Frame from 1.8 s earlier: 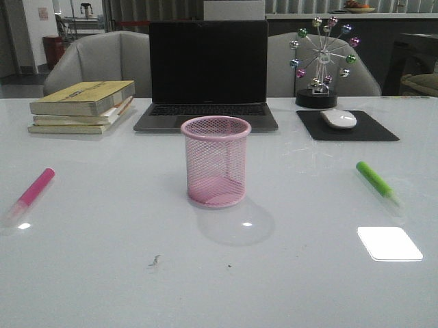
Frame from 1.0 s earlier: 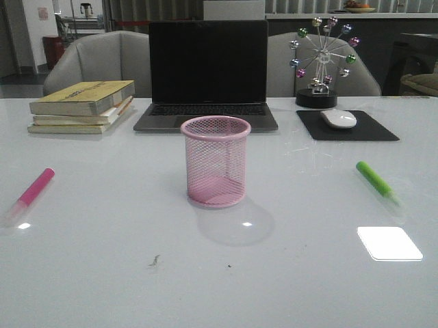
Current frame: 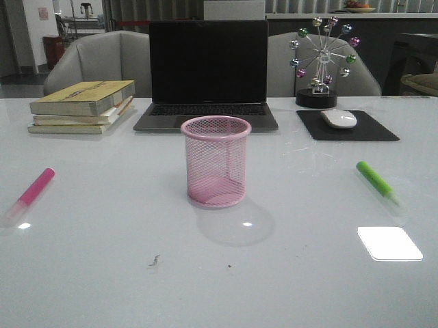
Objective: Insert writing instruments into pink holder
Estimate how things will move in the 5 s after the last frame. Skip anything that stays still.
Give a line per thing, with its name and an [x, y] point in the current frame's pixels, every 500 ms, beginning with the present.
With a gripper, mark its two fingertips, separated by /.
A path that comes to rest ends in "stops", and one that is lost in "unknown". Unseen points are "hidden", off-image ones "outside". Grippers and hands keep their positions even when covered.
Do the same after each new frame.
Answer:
green highlighter pen: [379, 184] [379, 184] [379, 184] [379, 184] [379, 184] [379, 184] [379, 184] [372, 176] [359, 159] [340, 119] [283, 32]
robot's right gripper: outside outside outside outside [436, 62]/outside [383, 107]/[422, 106] [363, 156]/[399, 155] [357, 184]/[392, 184] [362, 183]/[381, 183] [316, 105]/[332, 105] [265, 8]/[283, 9]

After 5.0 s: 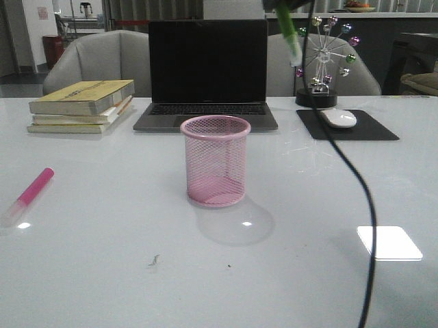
green highlighter pen: [287, 31] [208, 58] [208, 89] [209, 120] [210, 151] stops
robot's left gripper: outside outside outside outside outside outside outside outside [28, 92]/[58, 91] [37, 173]/[66, 171] [37, 188]/[65, 187]
robot's right gripper: [270, 8]/[288, 9] [196, 42]/[213, 39] [195, 87]/[212, 83] [202, 83]/[225, 79] outside outside outside outside outside stops

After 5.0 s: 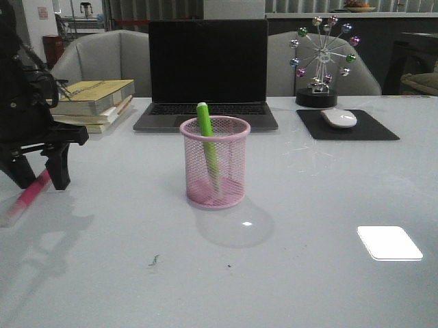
pink highlighter pen: [29, 195] [52, 131] [74, 68] [143, 23] [199, 53] [215, 109] [221, 149] stops
robot's left gripper: [37, 188]/[65, 187] [46, 186]/[60, 186] [79, 78]/[91, 78] outside [213, 20]/[227, 19] [226, 63]/[242, 63] [196, 13]/[220, 11] outside outside outside outside

